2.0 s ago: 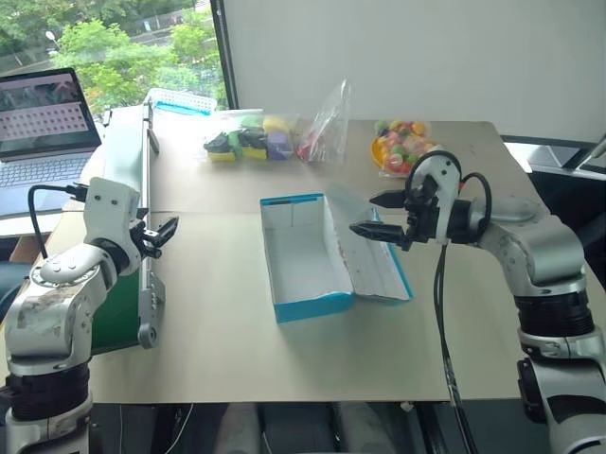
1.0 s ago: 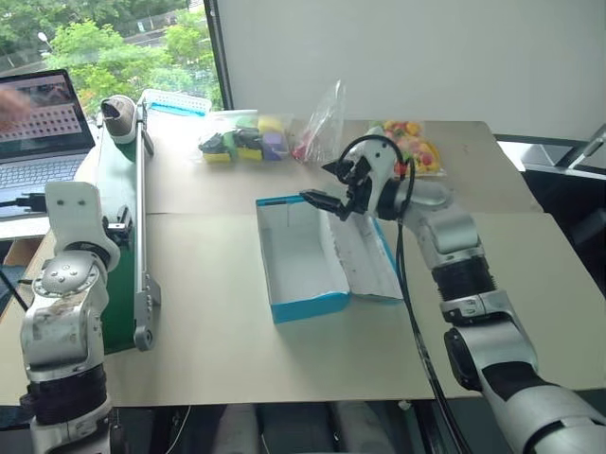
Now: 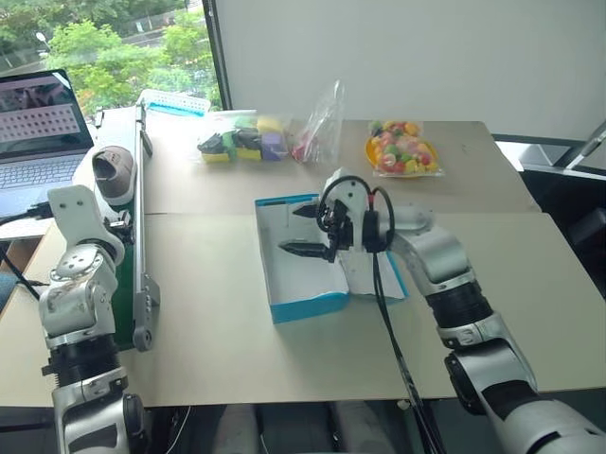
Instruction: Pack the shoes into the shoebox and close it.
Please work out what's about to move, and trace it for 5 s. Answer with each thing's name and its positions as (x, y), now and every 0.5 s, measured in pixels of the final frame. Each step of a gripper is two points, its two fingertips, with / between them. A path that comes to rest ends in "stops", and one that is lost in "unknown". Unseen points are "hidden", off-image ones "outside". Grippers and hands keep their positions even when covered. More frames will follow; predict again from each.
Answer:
grey-brown sneaker with white sole: (115, 175) (116, 199) (117, 201) (112, 218) (107, 228) (109, 242) (144, 221) (255, 147) (297, 145) (333, 145) (331, 144)
left gripper: (83, 213)/(126, 211) (89, 219)/(130, 214) (95, 218)/(135, 216) (109, 214)/(150, 217) (85, 224)/(127, 217) (84, 238)/(116, 233) (122, 208)/(135, 204) (236, 140)/(247, 139) (283, 134)/(293, 135) (323, 131)/(332, 134) (321, 129)/(331, 133)
right gripper: (292, 213)/(278, 246) (309, 215)/(294, 247) (314, 214)/(298, 246) (314, 214)/(298, 247) (312, 216)/(296, 249) (308, 219)/(293, 252) (311, 202)/(297, 228) (318, 133)/(309, 135) (327, 132)/(319, 131) (333, 131)/(327, 130) (339, 131)/(335, 128)

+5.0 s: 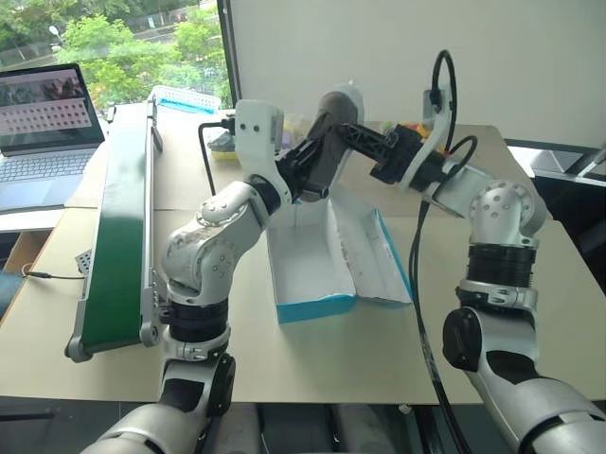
grey-brown sneaker with white sole: (331, 144) (330, 137) (304, 197) (316, 248) (324, 254) stops
grey-brown sneaker with white sole: hidden hidden hidden hidden hidden (113, 97) (117, 122) (118, 151) (115, 180) (113, 210) (154, 199)
left gripper: (321, 129)/(331, 133) (301, 151)/(330, 161) (232, 159)/(256, 174) (255, 184)/(273, 208) (254, 185)/(272, 208) (233, 187)/(254, 208) (149, 181)/(185, 187) (95, 201)/(138, 204) (76, 198)/(117, 197) (93, 203)/(127, 205) (132, 194)/(150, 196)
right gripper: (339, 131)/(335, 128) (341, 126)/(338, 123) (314, 178)/(308, 183) (321, 227)/(316, 231) (322, 217)/(315, 227) (320, 156)/(302, 190) (317, 166)/(294, 197) (271, 213)/(254, 249) (271, 223)/(256, 261) (281, 223)/(265, 259) (286, 209)/(270, 238)

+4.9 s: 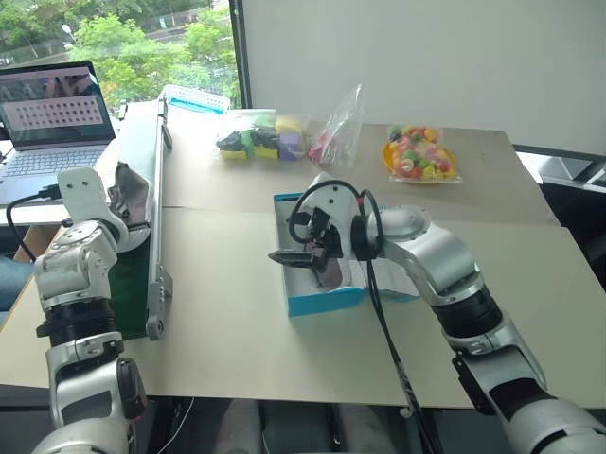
grey-brown sneaker with white sole: (128, 208) (258, 164) (294, 145) (315, 142) (334, 137) (336, 135) (333, 160) (318, 216) (310, 231) (305, 236) (301, 251)
left gripper: (105, 201)/(124, 202) (241, 166)/(255, 171) (277, 146)/(289, 152) (299, 144)/(311, 149) (318, 141)/(331, 148) (306, 139)/(327, 145) (278, 158)/(304, 170) (261, 192)/(280, 214) (250, 208)/(267, 233) (244, 210)/(262, 234) (244, 215)/(262, 240)
right gripper: (285, 220)/(268, 255) (291, 163)/(279, 169) (322, 136)/(313, 133) (329, 137)/(320, 134) (329, 140)/(323, 136) (337, 140)/(332, 137) (335, 162)/(331, 160) (323, 211)/(317, 214) (315, 223)/(308, 228) (308, 228)/(302, 233) (302, 245)/(296, 250)

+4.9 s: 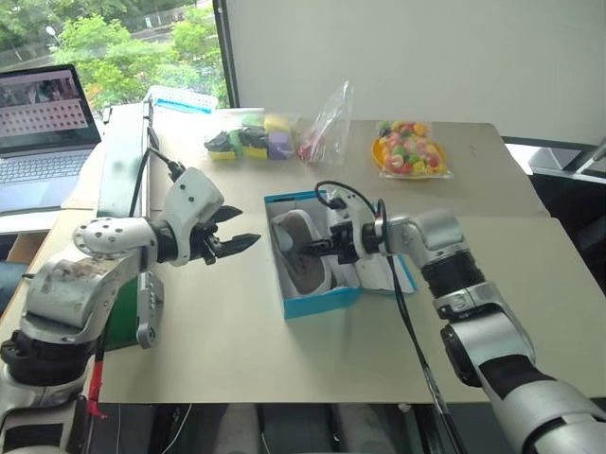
grey-brown sneaker with white sole: (319, 253) (315, 244) (324, 237) (330, 235) stops
grey-brown sneaker with white sole: (302, 252) (297, 249) (309, 244) (318, 242) stops
blue shoebox with hinged lid: (334, 251) (327, 241) (332, 233) (337, 231) (337, 231) (337, 231) (337, 231) (337, 231) (340, 223) (339, 213) (324, 225)
left gripper: (242, 212)/(261, 236) (249, 226)/(265, 252) (257, 237)/(271, 263) (263, 242)/(276, 268) (276, 231)/(286, 260) (298, 211)/(304, 240) (294, 198)/(301, 228) (277, 195)/(288, 224) (272, 196)/(283, 225) stops
right gripper: (305, 246)/(298, 251) (292, 242)/(286, 247) (305, 237)/(299, 247) (331, 210)/(318, 232) (368, 205)/(353, 225) (420, 247)/(412, 254) (424, 271)/(419, 274) (401, 258)/(397, 261) (406, 229)/(402, 232) (406, 204)/(401, 206) (368, 194)/(362, 197)

